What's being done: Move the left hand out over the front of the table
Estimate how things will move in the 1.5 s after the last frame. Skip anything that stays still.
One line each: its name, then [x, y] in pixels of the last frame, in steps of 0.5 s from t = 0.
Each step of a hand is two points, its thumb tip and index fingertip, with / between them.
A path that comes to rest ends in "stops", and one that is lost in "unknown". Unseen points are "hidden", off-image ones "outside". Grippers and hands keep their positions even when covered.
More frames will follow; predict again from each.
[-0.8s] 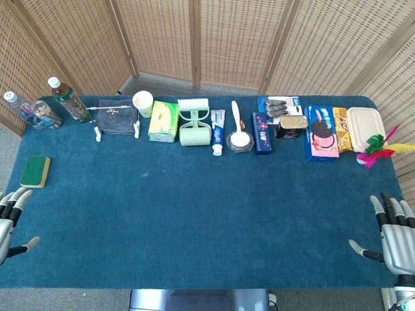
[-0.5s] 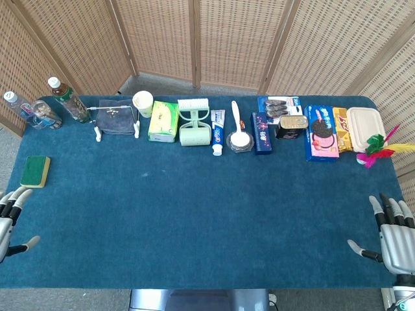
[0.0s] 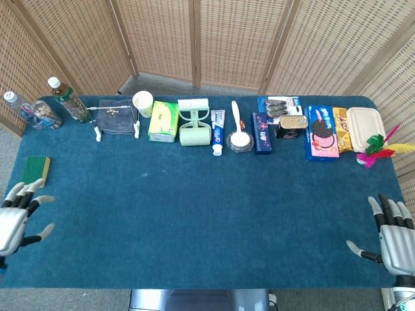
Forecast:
left robot hand: [53, 225]/[54, 199] [88, 208]/[89, 205] [144, 235]/[146, 234] [189, 257]/[192, 257]
right robot hand: [347, 242]/[370, 198] [350, 240]/[373, 196] [351, 240]/[376, 196] [352, 240]/[378, 196]

